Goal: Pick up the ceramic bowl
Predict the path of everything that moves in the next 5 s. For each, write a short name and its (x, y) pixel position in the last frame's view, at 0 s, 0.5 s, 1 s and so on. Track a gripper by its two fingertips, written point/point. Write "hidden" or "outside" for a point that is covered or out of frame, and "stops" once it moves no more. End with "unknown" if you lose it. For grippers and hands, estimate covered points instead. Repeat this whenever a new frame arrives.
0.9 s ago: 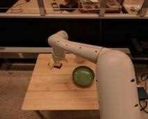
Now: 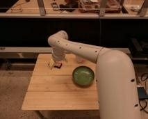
robot's right gripper: (65, 62)/(51, 69) (65, 62)/(51, 69) (65, 62)/(51, 69) (65, 62)/(51, 69) (71, 62)/(57, 67) (91, 68)/(76, 67) (95, 72)/(81, 69) (100, 78)/(85, 75) (100, 79)/(87, 75) (98, 78)/(90, 75) (95, 78)/(89, 76)

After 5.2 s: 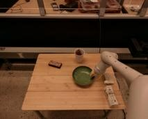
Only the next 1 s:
robot's right gripper: (94, 79)/(88, 77) (91, 79)/(90, 78) (89, 76)/(89, 76)

